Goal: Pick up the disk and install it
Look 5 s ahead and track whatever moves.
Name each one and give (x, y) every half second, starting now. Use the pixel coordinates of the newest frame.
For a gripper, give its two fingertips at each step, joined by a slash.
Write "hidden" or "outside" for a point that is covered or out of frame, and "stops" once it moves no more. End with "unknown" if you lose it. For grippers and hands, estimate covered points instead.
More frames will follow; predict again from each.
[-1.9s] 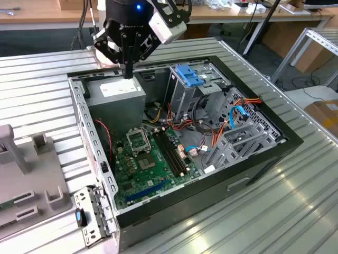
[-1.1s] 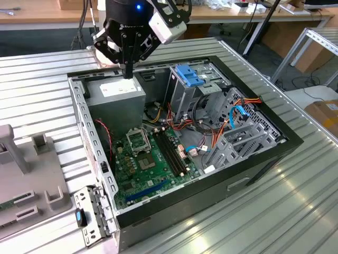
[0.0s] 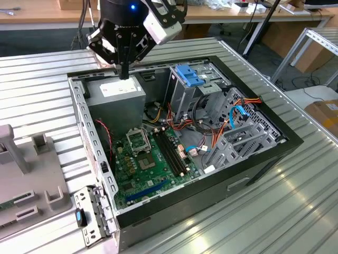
black robot gripper: (122, 79)/(126, 79) (118, 80)/(123, 80) (115, 81)/(119, 80) (112, 81)/(116, 81) (109, 81)/(114, 81) (106, 82)/(110, 82) (103, 83)/(107, 82) (100, 83)/(104, 83) (97, 84)/(101, 83) (95, 84)/(99, 84) (92, 84)/(96, 84)

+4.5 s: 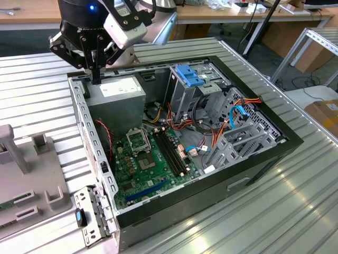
black robot gripper: (95, 84)/(99, 84) (92, 84)/(96, 84) (89, 85)/(93, 84) (86, 85)/(90, 85) (83, 86)/(87, 85) (81, 86)/(85, 86) (79, 87)/(84, 86) (78, 87)/(82, 86) (77, 87)/(81, 87) (72, 88)/(77, 87) (67, 89)/(71, 88)

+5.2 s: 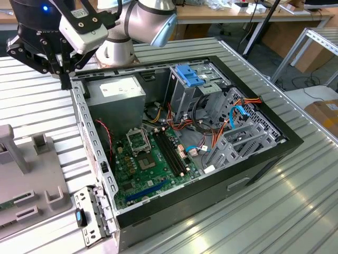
black robot gripper: (64, 89)/(69, 89) (61, 90)/(66, 90) (58, 91)/(63, 90) (55, 91)/(60, 91) (52, 92)/(57, 92) (51, 92)/(56, 92) (50, 92)/(55, 92) (50, 92)/(55, 92) (50, 92)/(54, 92) (45, 93)/(50, 93) (44, 93)/(49, 93)

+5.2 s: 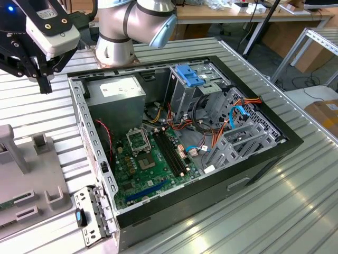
black robot gripper: (44, 93)/(49, 93) (44, 93)/(49, 93) (43, 93)/(48, 93) (41, 94)/(46, 93) (39, 94)/(44, 93) (37, 94)/(42, 94) (35, 95)/(40, 94) (31, 96)/(36, 95) (28, 96)/(33, 96) (25, 96)/(30, 96) (23, 97)/(28, 96)

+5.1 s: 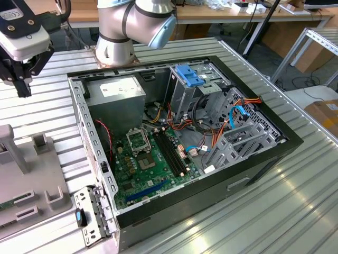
black robot gripper: (22, 97)/(27, 96) (15, 98)/(20, 97) (8, 100)/(13, 99) (1, 101)/(6, 100) (0, 102)/(2, 101) (0, 102)/(0, 102) outside outside outside outside outside

